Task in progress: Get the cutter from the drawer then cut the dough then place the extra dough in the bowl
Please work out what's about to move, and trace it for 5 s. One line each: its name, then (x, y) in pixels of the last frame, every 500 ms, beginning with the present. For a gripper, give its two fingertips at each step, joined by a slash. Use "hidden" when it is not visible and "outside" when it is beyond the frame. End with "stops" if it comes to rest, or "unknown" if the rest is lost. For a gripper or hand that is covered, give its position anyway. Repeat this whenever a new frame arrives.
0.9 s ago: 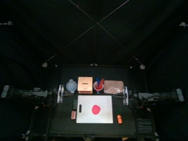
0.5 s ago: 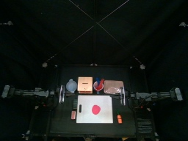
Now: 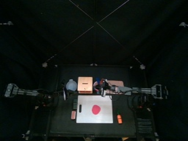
left gripper: (77, 93)/(77, 94) (79, 94)/(80, 95) (82, 94)/(82, 95) (82, 93)/(84, 95) (82, 92)/(85, 94) (83, 92)/(87, 94) (84, 93)/(86, 94) (85, 93)/(86, 94) (85, 94)/(86, 94) (85, 95)/(86, 96) (85, 96)/(86, 97)
right gripper: (94, 89)/(94, 87) (90, 88)/(91, 86) (87, 87)/(87, 86) (85, 87)/(85, 85) stops

